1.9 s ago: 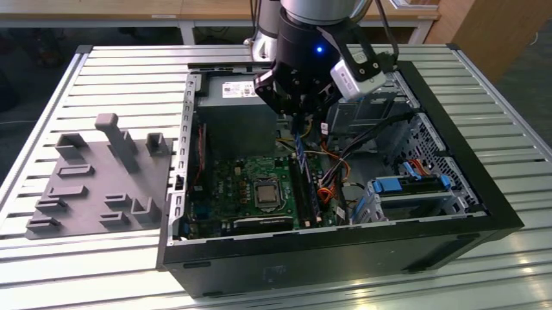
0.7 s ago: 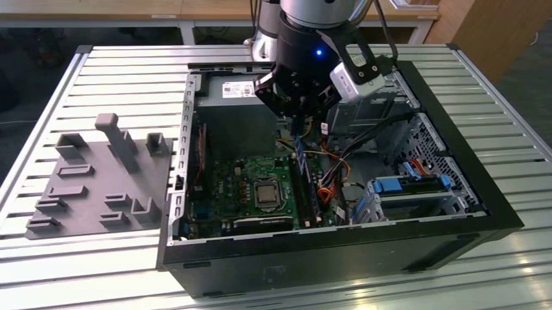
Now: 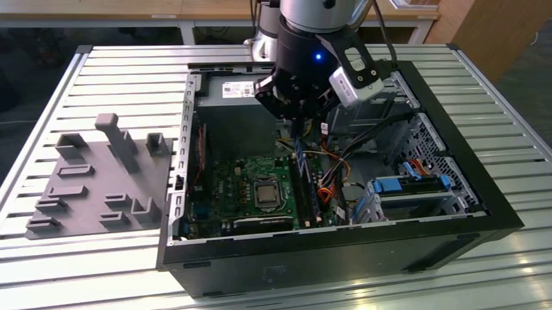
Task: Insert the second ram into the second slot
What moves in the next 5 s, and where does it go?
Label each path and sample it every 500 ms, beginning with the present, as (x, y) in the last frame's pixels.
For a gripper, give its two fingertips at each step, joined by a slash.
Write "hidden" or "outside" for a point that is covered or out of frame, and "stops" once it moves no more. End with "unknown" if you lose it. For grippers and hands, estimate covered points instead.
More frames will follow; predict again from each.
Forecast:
blue RAM stick: (299, 154) (299, 156) (298, 158) (298, 160) (298, 161) (298, 162) (298, 164) (298, 165) stops
black robot gripper: (294, 142)/(300, 142) (294, 144)/(300, 144) (294, 146)/(300, 146) (293, 148)/(299, 148) (293, 149)/(299, 149) (293, 150)/(299, 150) (293, 152)/(299, 152) (293, 153)/(299, 153) stops

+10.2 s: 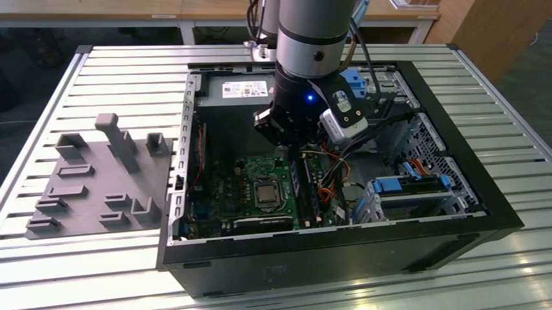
blue RAM stick: (294, 177) (294, 178) (294, 180) (295, 182) (295, 184) (295, 186) (295, 188) stops
black robot gripper: (290, 167)/(296, 167) (290, 168)/(296, 168) (290, 170)/(296, 170) (290, 172)/(296, 172) (291, 174)/(297, 174) (291, 177)/(297, 177) (292, 179)/(297, 179) (292, 181)/(297, 181) stops

